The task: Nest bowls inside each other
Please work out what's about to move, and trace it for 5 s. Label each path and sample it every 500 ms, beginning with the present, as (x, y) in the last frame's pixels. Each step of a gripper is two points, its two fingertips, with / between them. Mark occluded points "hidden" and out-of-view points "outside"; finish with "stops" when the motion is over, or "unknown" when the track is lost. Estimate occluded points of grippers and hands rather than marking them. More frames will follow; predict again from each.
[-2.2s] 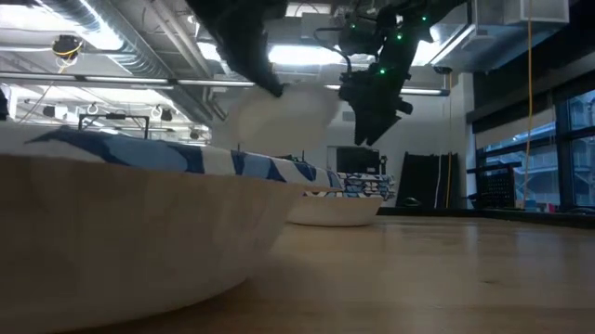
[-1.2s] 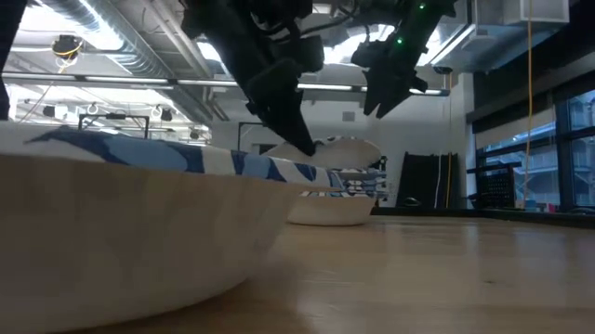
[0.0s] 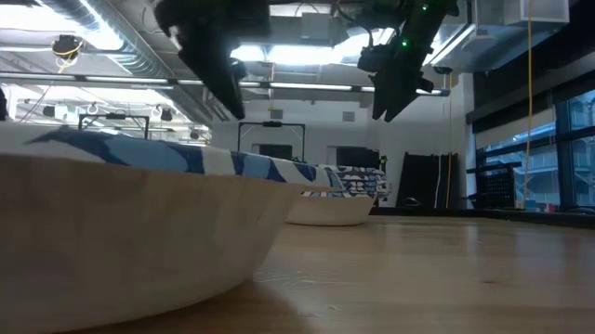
blue-patterned paper bowl: (324, 189) (324, 189) (324, 189) (324, 189) (324, 189) (324, 189) (324, 189) (324, 189) (316, 190) (307, 190) (306, 190)
blue-patterned paper bowl: hidden hidden hidden hidden hidden hidden (239, 110) (283, 128) (305, 155) (305, 178) (304, 185)
stack of paper bowls: (325, 199) (325, 199) (325, 199) (325, 199) (325, 199) (325, 199) (325, 199) (325, 199) (315, 199) (307, 199) (306, 199)
robot's left gripper: (240, 119)/(234, 112) (172, 152)/(165, 145) (169, 165)/(164, 161) (160, 198)/(154, 201) (159, 200)/(158, 201) (180, 159)/(180, 159) (237, 90)/(237, 90) (292, 93)/(292, 93) (292, 161)/(292, 161) (287, 149)/(286, 152) (251, 106)/(244, 98)

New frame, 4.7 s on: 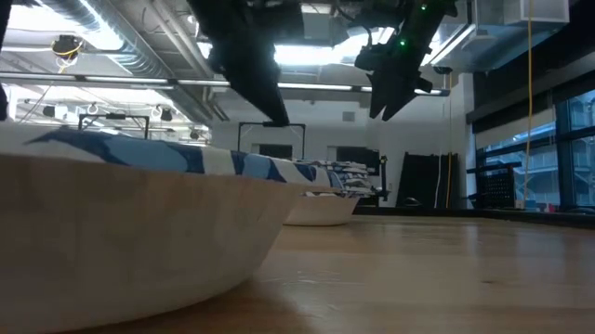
blue-patterned paper bowl: (121, 225) (121, 225) (121, 225) (122, 209) (122, 208) (160, 183) (225, 148) (290, 124) (310, 148) (307, 181) (303, 181)
robot's left gripper: (285, 124)/(284, 125) (226, 113)/(213, 104) (212, 139)/(201, 126) (195, 205)/(184, 196) (189, 212)/(188, 211) (219, 175)/(219, 175) (273, 101)/(273, 101) (280, 118)/(280, 118) (281, 164)/(281, 164) (277, 171)/(283, 166) (275, 152)/(284, 143)
robot's right gripper: (372, 118)/(383, 121) (372, 118)/(383, 121) (370, 116)/(380, 120) (370, 115)/(379, 119) (370, 115)/(378, 119) (385, 73)/(392, 80) (444, 68)/(449, 79) stops

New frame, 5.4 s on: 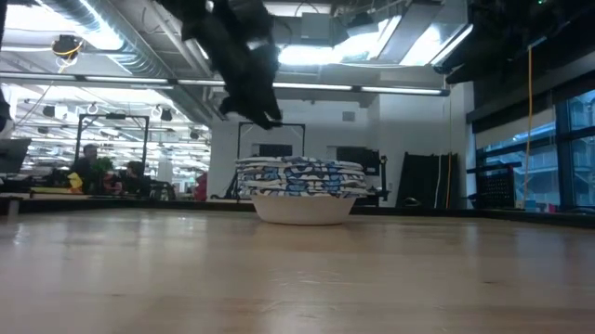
blue-patterned paper bowl: hidden hidden hidden hidden hidden (2, 181) (36, 195) (147, 173) (284, 109) (313, 117) (310, 153)
robot's left gripper: (270, 128)/(278, 121) (233, 43)/(232, 20) (104, 73)/(83, 55) (41, 141)/outside (7, 189)/outside outside (32, 192)/(31, 192) (195, 156)/(195, 156) (264, 119)/(264, 119) (278, 119)/(278, 119) (258, 165)/(258, 165)

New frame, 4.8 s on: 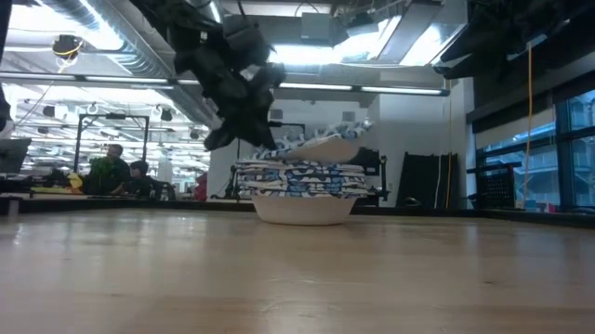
blue-patterned paper bowl: (301, 191) (302, 192) (299, 192) (290, 190) stops
blue-patterned paper bowl: (300, 186) (301, 188) (298, 188) (289, 187) stops
blue-patterned paper bowl: (299, 183) (300, 183) (297, 183) (288, 182) stops
blue-patterned paper bowl: (311, 148) (307, 160) (302, 168) (294, 171) (289, 173) stops
stack of paper bowls: (303, 199) (304, 199) (300, 199) (291, 198) stops
robot's left gripper: (273, 152)/(273, 152) (270, 155)/(271, 154) (268, 159)/(278, 148) (264, 163)/(275, 155) (268, 147)/(278, 140) (276, 115)/(285, 110) (249, 40)/(256, 29) (200, 29)/(203, 15) (179, 57)/(180, 44) (166, 90)/(166, 78) (157, 106)/(158, 93)
robot's right gripper: (441, 61)/(443, 77) (441, 61)/(444, 77) (441, 62)/(444, 77) (443, 64)/(445, 79) (445, 66)/(447, 82) (446, 67)/(447, 82) (455, 49)/(455, 63) (473, 27)/(469, 44) (473, 45)/(466, 62) (480, 53)/(472, 69) (483, 66)/(476, 83)

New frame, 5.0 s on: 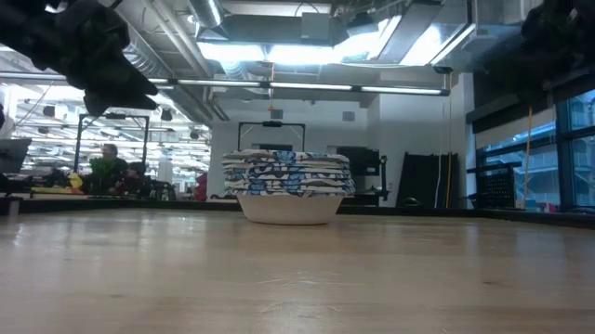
robot's left gripper: (157, 106)/(158, 93) (156, 110)/(156, 98) (152, 144)/(152, 132) (150, 152)/(151, 140) (149, 154)/(149, 142) (149, 154)/(149, 142) (149, 154)/(149, 142) (149, 154)/(149, 142) (149, 154)/(149, 142) (155, 146)/(160, 140) (153, 148)/(160, 143)
robot's right gripper: (483, 66)/(476, 83) (486, 41)/(474, 61) (474, 73)/(463, 91) (472, 98)/(463, 115) (473, 104)/(464, 120) (473, 104)/(464, 121) (473, 104)/(464, 121) (473, 104)/(465, 121) (473, 104)/(465, 121) (456, 117)/(458, 129) (455, 124)/(459, 134)

